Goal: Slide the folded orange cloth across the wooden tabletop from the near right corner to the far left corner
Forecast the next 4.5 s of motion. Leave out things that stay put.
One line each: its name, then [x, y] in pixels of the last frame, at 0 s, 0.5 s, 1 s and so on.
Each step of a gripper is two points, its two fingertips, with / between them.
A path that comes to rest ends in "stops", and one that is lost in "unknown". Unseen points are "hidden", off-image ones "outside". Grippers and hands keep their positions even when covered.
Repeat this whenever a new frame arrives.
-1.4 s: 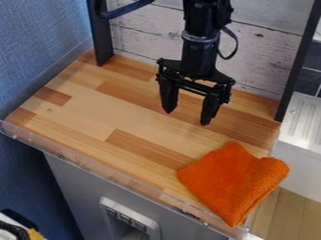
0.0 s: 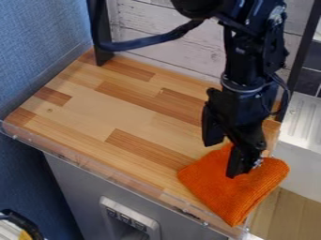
folded orange cloth: [232, 180] [232, 180] [232, 180] [232, 180] [231, 179] [186, 140] [144, 115] [121, 101] [109, 92] [96, 83]
black robot gripper: [208, 146]/[231, 177] [215, 143]/[232, 172] [217, 156]/[225, 171] [214, 178]/[219, 185] [212, 183]/[216, 188] [169, 143]/[174, 147] [130, 120]/[135, 122] [108, 106]/[115, 108] [96, 95]/[107, 98] [84, 85]/[98, 88]

